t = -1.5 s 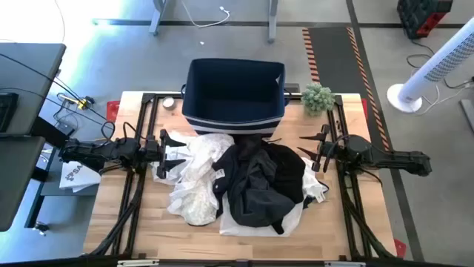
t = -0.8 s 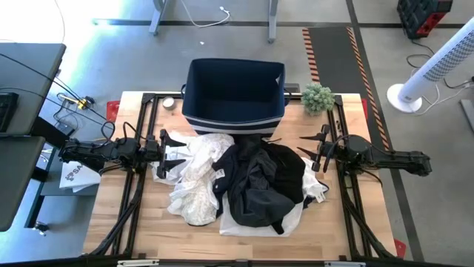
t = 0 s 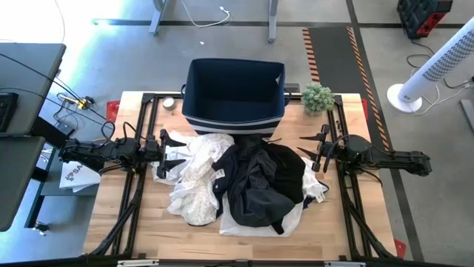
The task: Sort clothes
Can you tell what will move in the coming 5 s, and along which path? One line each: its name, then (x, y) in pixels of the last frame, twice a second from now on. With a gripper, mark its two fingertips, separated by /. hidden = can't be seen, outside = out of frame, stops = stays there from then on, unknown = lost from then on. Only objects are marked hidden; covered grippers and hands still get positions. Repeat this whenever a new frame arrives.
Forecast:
large black garment: (281, 178) (281, 178) (281, 178) (281, 178) (281, 178) (281, 178) (282, 157) (282, 131) (281, 100) (275, 53) (262, 57)
robot's right gripper: (297, 148)/(299, 139) (297, 148)/(299, 139) (347, 133)/(345, 123) (317, 126)/(313, 120) (285, 142)/(282, 137) (288, 158)/(291, 153) (282, 158)/(286, 154) (279, 142)/(280, 142) (348, 38)/(348, 37) outside outside

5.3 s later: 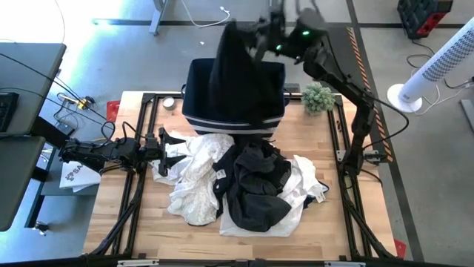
large black garment: (241, 83) (239, 102) stops
small black underwear: (264, 163) (264, 163) (264, 163) (264, 163) (264, 163) (264, 162) (263, 151) (261, 104) (258, 74) (255, 108) (253, 111)
robot's right gripper: (231, 30)/(231, 30) (236, 75)/(239, 73) (248, 80)/(252, 74) (281, 141)/(284, 135) (281, 170)/(284, 165) (273, 168)/(274, 167) (273, 157)/(273, 157) (280, 65)/(280, 65) (253, 61)/(253, 61) (265, 98)/(270, 96) (272, 122)/(274, 116)

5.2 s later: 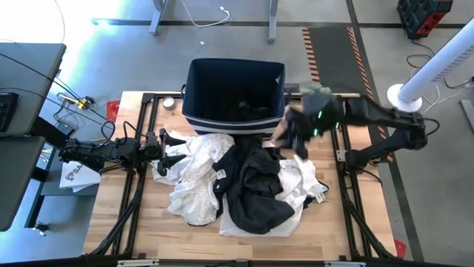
dark grey garment: (258, 194) (258, 194) (258, 194) (258, 194) (258, 191) (262, 161) (253, 111) (241, 71) (223, 88) (232, 100) (234, 102)
robot's right gripper: (275, 151)/(275, 144) (268, 169)/(270, 163) (267, 168)/(268, 161) (265, 174)/(265, 168) (260, 173)/(260, 173) (276, 78)/(276, 78) outside (222, 24)/(222, 24) (217, 60)/(217, 60) (255, 108)/(255, 107) (257, 108)/(259, 106)

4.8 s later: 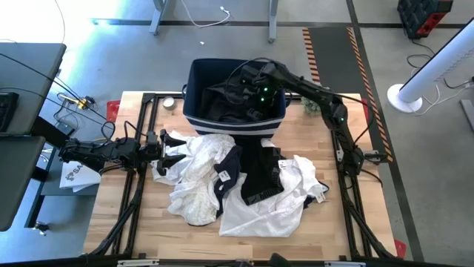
dark grey garment: (234, 102) (234, 102) (234, 102) (239, 107) (243, 111) (242, 109) (240, 107) (238, 105) stops
navy fabric basket: (235, 97) (235, 97) (235, 97) (241, 101) (244, 103) (243, 102) (240, 100) (238, 98) stops
robot's right gripper: (259, 116)/(260, 114) (257, 98)/(260, 96) (215, 80)/(216, 78) (247, 127)/(250, 126) (242, 108)/(245, 105) (251, 142)/(250, 138) (244, 124)/(244, 119) (247, 129)/(248, 125) (275, 167)/(275, 163) (270, 181)/(273, 175) (274, 182)/(274, 182)

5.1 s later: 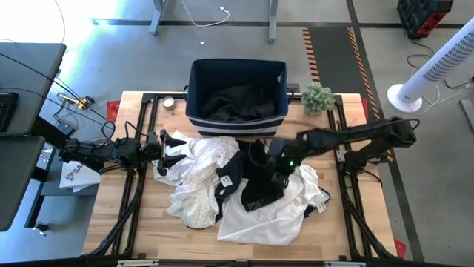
black boxers with lettered waistband: (263, 175) (267, 117) (264, 61) (252, 94) (252, 103) (252, 106) (253, 108) (255, 110) (256, 110) (253, 111) (241, 106)
robot's right gripper: (271, 179)/(271, 179) (288, 61)/(288, 61) (260, 26)/(260, 25) (254, 73)/(254, 73) (265, 95)/(266, 95) (264, 90)/(269, 84) (241, 116)/(245, 113) (256, 124)/(260, 120) (261, 99)/(267, 95) (255, 120)/(260, 117) (245, 110)/(251, 109)

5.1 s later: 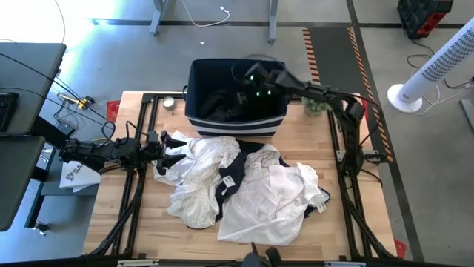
navy garment with white tag: (231, 177) (231, 177) (231, 177) (231, 177) (229, 175) (234, 146) (247, 95) (254, 73) (249, 99) (251, 96) (244, 102)
robot's right gripper: (241, 104)/(247, 103) (247, 103)/(250, 96) (252, 167)/(253, 159) (234, 176)/(242, 171) (230, 173)/(231, 172) (233, 136)/(233, 136) (246, 63)/(246, 63) (252, 65)/(252, 65) (244, 97)/(244, 96) (243, 91)/(248, 89) (238, 90)/(243, 86)

